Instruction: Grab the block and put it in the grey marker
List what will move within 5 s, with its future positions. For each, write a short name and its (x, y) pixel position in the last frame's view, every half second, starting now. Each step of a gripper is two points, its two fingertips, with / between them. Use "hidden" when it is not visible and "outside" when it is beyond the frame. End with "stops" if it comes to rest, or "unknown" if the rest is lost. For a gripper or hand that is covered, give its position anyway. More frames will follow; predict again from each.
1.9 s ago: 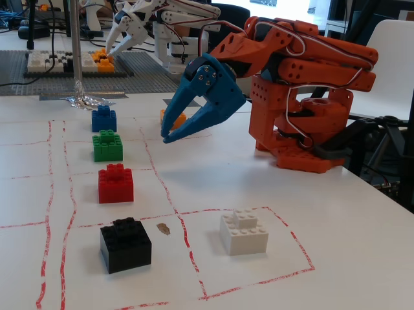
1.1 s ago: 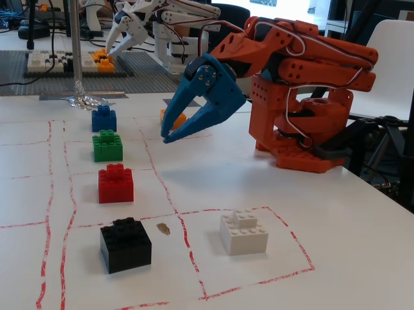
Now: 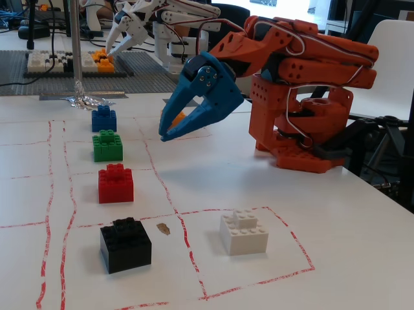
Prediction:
black block: (125, 246) (125, 246) (125, 246) (125, 246) (125, 247) (125, 249) (127, 242) (131, 230) (135, 217) (141, 167) (148, 92)
blue gripper: (160, 134)/(162, 140) (158, 99)/(160, 103) (149, 140)/(153, 150) (139, 181)/(146, 198) (130, 200)/(142, 223) (121, 220)/(137, 249) (119, 221)/(134, 248) (122, 210)/(131, 231) (125, 200)/(129, 213) (129, 152)/(139, 157) (135, 81)/(156, 80)

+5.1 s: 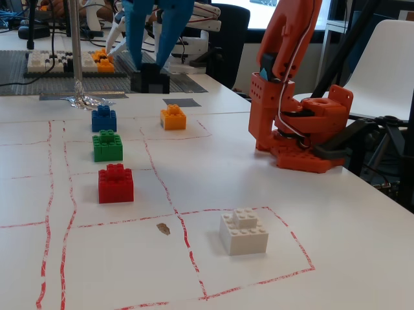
black block: (150, 79) (176, 59) (174, 76) (181, 90) (184, 96) stops
blue gripper: (138, 68)/(158, 68) (168, 48)/(184, 49) (168, 67)/(181, 68) (175, 81)/(189, 82) (173, 87)/(190, 88) (156, 73)/(190, 79) (170, 40)/(187, 42) (172, 32)/(175, 36) (153, 61)/(154, 66) (161, 110)/(162, 116) (169, 141)/(171, 147)

